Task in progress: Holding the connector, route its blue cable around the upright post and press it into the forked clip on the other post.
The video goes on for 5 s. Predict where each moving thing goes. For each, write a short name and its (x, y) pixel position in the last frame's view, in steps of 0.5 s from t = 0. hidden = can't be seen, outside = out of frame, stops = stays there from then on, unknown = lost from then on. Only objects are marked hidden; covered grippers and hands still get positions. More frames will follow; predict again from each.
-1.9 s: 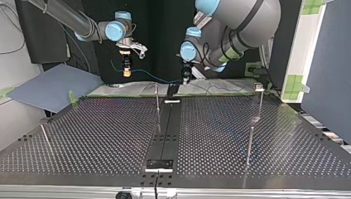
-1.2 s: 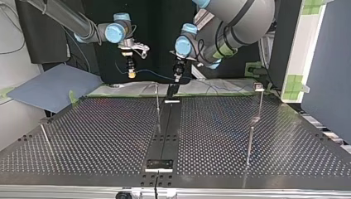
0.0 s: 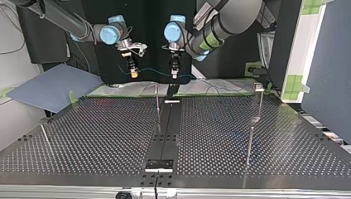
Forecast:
robot's left gripper: (174, 75) (173, 73) (168, 70) (169, 80) (177, 84) (175, 85) (174, 84) (175, 84) (175, 83) (171, 83) (168, 82)
robot's right gripper: (135, 73) (137, 72) (138, 71) (139, 72) (135, 73) (135, 73) (134, 74) (133, 74) (131, 77) (130, 79) (125, 82)

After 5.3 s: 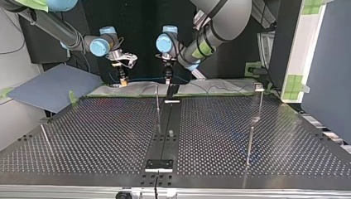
blue cable: (184, 80) (184, 82) (184, 85) stops
robot's left gripper: (168, 83) (168, 85) (167, 87) (167, 89) (166, 90) (167, 88) (166, 92) (166, 94) (167, 92) (166, 88) (169, 88)
robot's right gripper: (125, 82) (126, 83) (126, 84) (126, 85) (126, 86) (126, 86) (124, 88) stops

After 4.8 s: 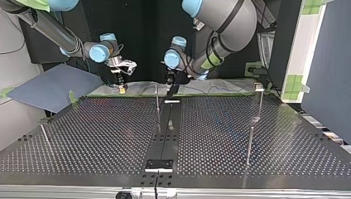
robot's left gripper: (168, 87) (169, 90) (169, 84) (164, 83) (162, 81) (162, 80) (165, 80) (168, 81) (172, 77) (179, 72) (185, 65)

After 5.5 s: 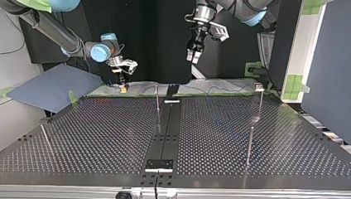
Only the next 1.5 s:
robot's left gripper: (192, 60) (197, 51) stops
robot's right gripper: (125, 89) (125, 89) (119, 95) (113, 105)

